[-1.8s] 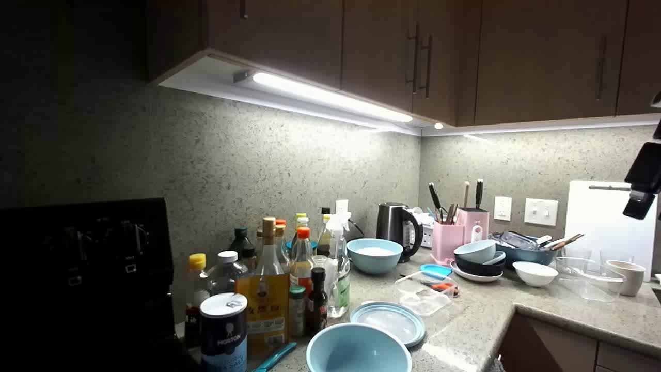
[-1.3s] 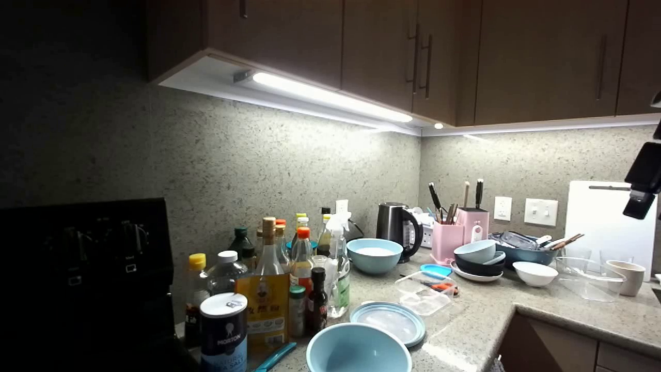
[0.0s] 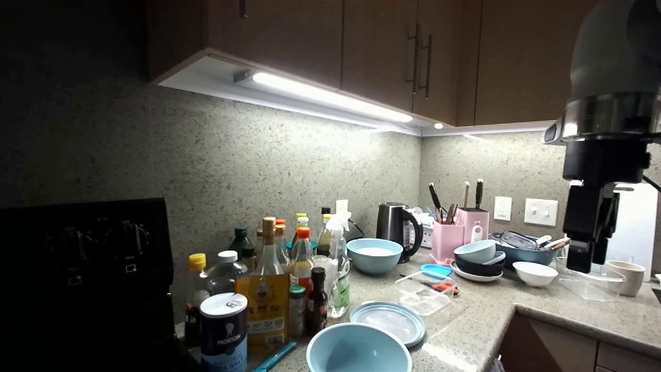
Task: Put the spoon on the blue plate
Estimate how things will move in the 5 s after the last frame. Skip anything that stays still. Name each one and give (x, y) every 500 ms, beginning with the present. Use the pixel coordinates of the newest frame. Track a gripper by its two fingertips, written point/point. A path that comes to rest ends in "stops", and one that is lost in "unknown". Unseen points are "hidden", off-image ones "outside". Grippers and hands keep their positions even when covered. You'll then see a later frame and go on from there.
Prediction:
gripper: (594, 264)/(578, 271) (511, 294)/(493, 307) (488, 297)/(470, 311) (442, 279)/(427, 299) (399, 292)/(386, 321) (404, 304)/(380, 328) (407, 300)/(379, 324) (407, 355)/outside (405, 365)/outside (394, 356)/outside (395, 360)/outside

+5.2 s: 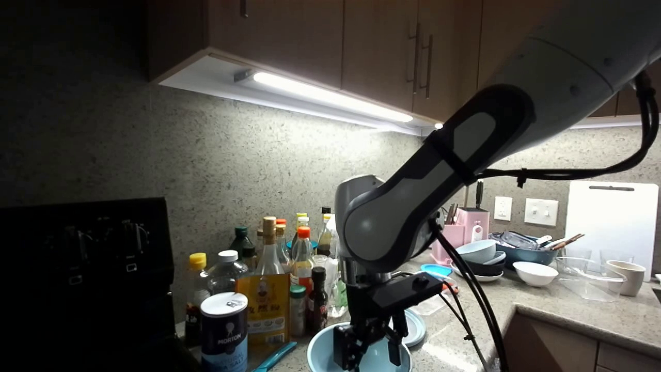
metal spoon: hidden hidden hidden hidden hidden hidden (379, 369) (373, 369) (366, 343) (391, 319) (428, 297)
gripper: (394, 364)/outside outside outside (355, 362)/(354, 363) (367, 361)/(347, 371) (387, 367)/outside outside outside (350, 346)/(332, 355) (373, 300)/(356, 308) (418, 285)/(401, 292)

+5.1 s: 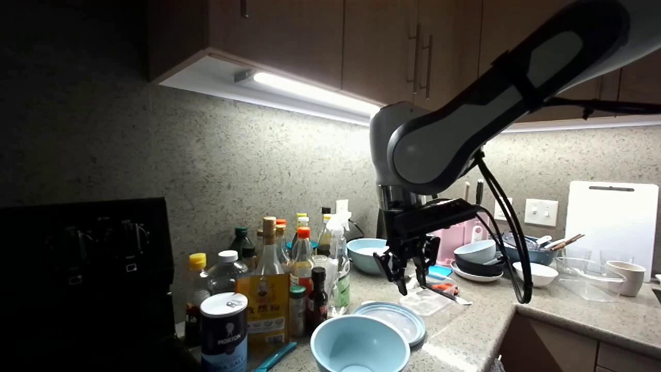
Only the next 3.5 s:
metal spoon: (438, 291) (434, 291) (430, 291) (423, 294) (414, 298) (404, 302) (400, 313) (397, 323)
gripper: (421, 287)/(404, 293) (420, 290)/(404, 297) (415, 292)/(401, 298) (411, 294)/(398, 301) (398, 299)/(387, 305) (393, 302)/(383, 309) (391, 310)/(380, 318) (392, 293)/(371, 307)

